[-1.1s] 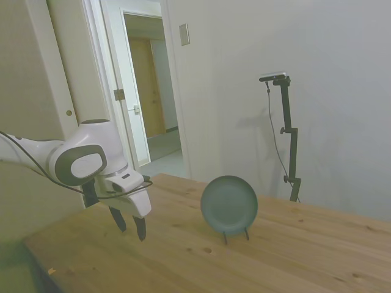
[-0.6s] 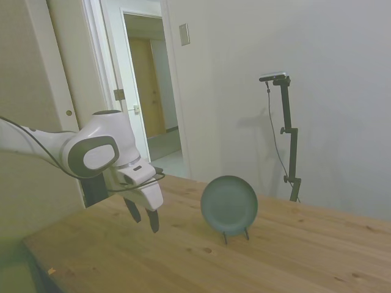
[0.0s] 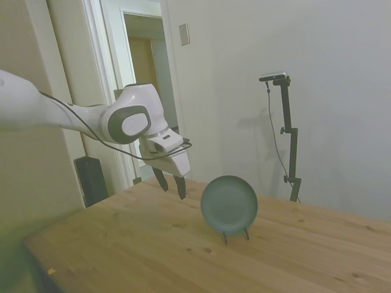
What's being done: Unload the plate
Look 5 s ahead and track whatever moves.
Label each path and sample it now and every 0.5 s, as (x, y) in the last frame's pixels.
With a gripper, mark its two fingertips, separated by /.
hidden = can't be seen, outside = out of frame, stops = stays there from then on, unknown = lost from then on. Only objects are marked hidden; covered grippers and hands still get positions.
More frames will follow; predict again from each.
teal plate: (229, 205) (229, 205) (229, 205) (229, 205) (229, 205) (229, 205) (229, 205) (230, 204) (233, 200) (235, 197) (221, 181)
black wire plate stand: (232, 218) (232, 218) (232, 218) (232, 218) (232, 218) (232, 218) (232, 218) (234, 218) (238, 219) (242, 220) (243, 220)
gripper: (183, 198)/(168, 190) (190, 179)/(177, 171) (216, 174)/(206, 167) (222, 172)/(212, 165) (230, 183)/(220, 177) (228, 182)/(218, 178) (229, 183)/(220, 178) (226, 181)/(221, 178) (226, 174)/(224, 173) (224, 173)/(224, 173) (207, 158)/(207, 158)

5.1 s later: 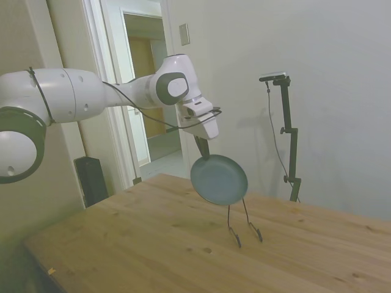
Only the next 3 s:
teal plate: (219, 179) (191, 184) (180, 205) (177, 216) (176, 220) (178, 225) (176, 229)
gripper: (204, 157)/(204, 157) (178, 160)/(178, 160) (169, 185)/(169, 185) (164, 197)/(164, 197) (164, 197)/(164, 197) (166, 198)/(163, 196) (168, 192)/(159, 187)

